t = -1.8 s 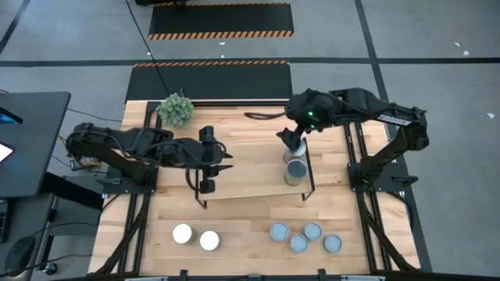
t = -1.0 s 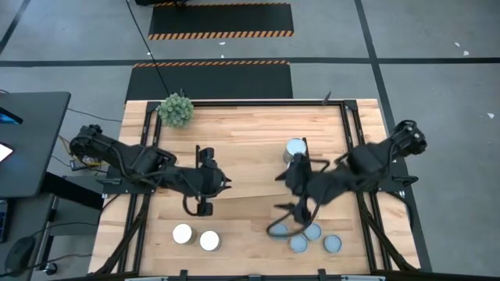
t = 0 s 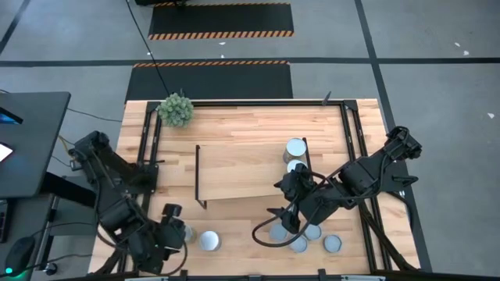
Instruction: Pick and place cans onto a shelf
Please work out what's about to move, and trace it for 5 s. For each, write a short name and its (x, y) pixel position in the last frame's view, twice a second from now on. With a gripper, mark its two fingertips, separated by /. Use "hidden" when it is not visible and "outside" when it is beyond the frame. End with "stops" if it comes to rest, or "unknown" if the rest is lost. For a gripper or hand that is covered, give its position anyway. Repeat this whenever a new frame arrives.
robot's left gripper: (183, 237)/(179, 251) (167, 234)/(165, 244) (161, 235)/(160, 244) (166, 237)/(166, 247) (169, 235)/(168, 245) (165, 235)/(164, 250) (162, 235)/(163, 252) (163, 230)/(164, 250) (171, 226)/(173, 246) (186, 226)/(189, 246) (189, 227)/(192, 244)
robot's right gripper: (267, 209)/(274, 186) (267, 208)/(274, 185) (267, 208)/(274, 185) (264, 199)/(272, 175) (261, 192)/(270, 169) (260, 195)/(268, 172) (259, 198)/(268, 175) (252, 210)/(260, 186) (249, 212)/(257, 187) stops

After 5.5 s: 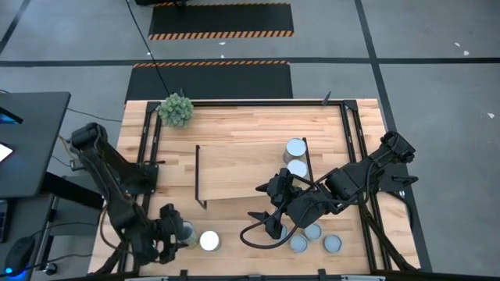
tall can with yellow-green label: (186, 233) (202, 218) (219, 202) (234, 183) (249, 164) (256, 157) (257, 157) (258, 158) (258, 158) (267, 156) (273, 155)
robot's left gripper: (186, 228)/(187, 245) (198, 226)/(195, 245) (223, 192)/(220, 210) (247, 162)/(246, 178) (256, 148)/(257, 164) (256, 150)/(256, 167) (258, 145)/(259, 166) (251, 145)/(250, 167) (239, 144)/(240, 165) (248, 145)/(252, 161) (259, 145)/(263, 158)
robot's right gripper: (248, 213)/(256, 189) (254, 207)/(262, 183) (268, 191)/(277, 169) (284, 168)/(292, 147) (288, 155)/(296, 134) stops

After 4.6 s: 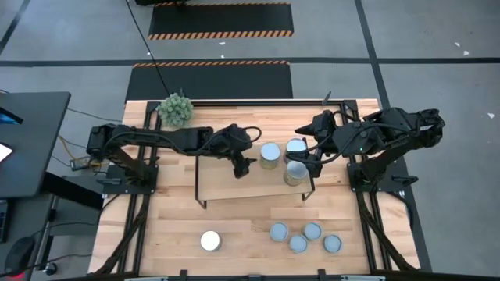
tall can with grey label: (210, 241) (210, 241) (210, 241) (210, 241) (210, 241) (210, 241) (211, 241) (211, 241) (213, 241) (215, 242) (234, 242)
robot's left gripper: (252, 145)/(256, 160) (259, 145)/(263, 157) (259, 144)/(262, 154) (247, 172)/(245, 183) (225, 203)/(217, 221) (184, 240)/(176, 258) (188, 246)/(183, 265) (199, 238)/(200, 259) (214, 230)/(217, 250) (219, 233)/(219, 251) (237, 236)/(237, 256)
robot's right gripper: (286, 152)/(295, 131) (286, 152)/(295, 131) (286, 152)/(295, 131) (275, 171)/(282, 148) (271, 172)/(278, 149) (270, 166)/(279, 145) (269, 164)/(279, 144) (272, 176)/(278, 153) stops

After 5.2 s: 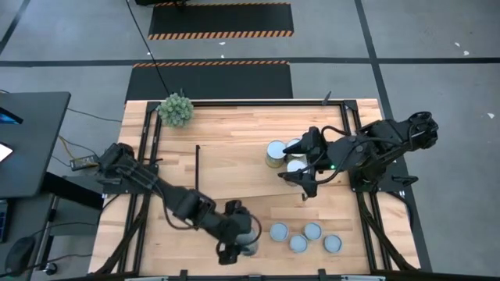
tall can with grey label: (247, 242) (258, 205) (266, 175) (267, 177) (267, 176) (265, 176) (266, 176) (271, 174) stops
robot's left gripper: (249, 230)/(248, 250) (263, 180)/(268, 199) (266, 165)/(270, 183) (269, 165)/(273, 186) (268, 160)/(273, 183) (252, 160)/(254, 184) (249, 160)/(254, 180) (257, 159)/(263, 178) (255, 160)/(261, 179) (248, 162)/(255, 183) (233, 164)/(239, 184)
robot's right gripper: (278, 174)/(283, 151) (285, 172)/(290, 149) (285, 172)/(289, 149) (284, 171)/(288, 148) (284, 172)/(288, 148) (284, 171)/(288, 147) (283, 170)/(287, 146) (283, 171)/(287, 147) (284, 172)/(287, 147) (282, 190)/(283, 163) (265, 212)/(265, 185)

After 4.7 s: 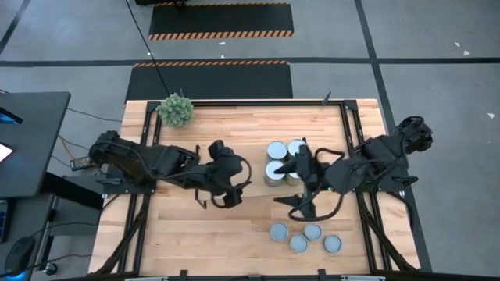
robot's left gripper: (243, 161)/(251, 182) (222, 162)/(228, 179) (197, 172)/(198, 184) (188, 185)/(189, 196) (187, 190)/(188, 200) (182, 182)/(183, 192) stops
robot's right gripper: (273, 200)/(274, 173) (261, 214)/(261, 187) (239, 233)/(240, 205) (232, 240)/(237, 215) (245, 250)/(247, 224) (259, 260)/(260, 235) (278, 256)/(281, 233) (277, 248)/(278, 224) (277, 245)/(276, 221) (277, 244)/(276, 225) (271, 247)/(269, 229)

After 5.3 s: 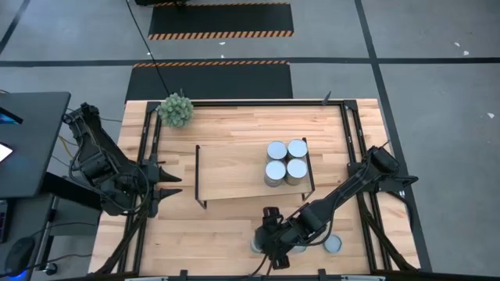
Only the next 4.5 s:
short can with teal label: (259, 244) (235, 236) (222, 201) (231, 158) (248, 144) (252, 154) stops
robot's left gripper: (182, 181)/(182, 190) (182, 181)/(182, 190) (182, 179)/(183, 188) (186, 168)/(188, 176) stops
robot's right gripper: (261, 252)/(259, 233) (241, 243)/(239, 222) (229, 207)/(230, 186) (233, 165)/(235, 147) (246, 148)/(249, 132) (251, 161)/(251, 145) (252, 165)/(252, 145) (252, 165)/(252, 145) (252, 161)/(253, 141) (252, 161)/(253, 141)

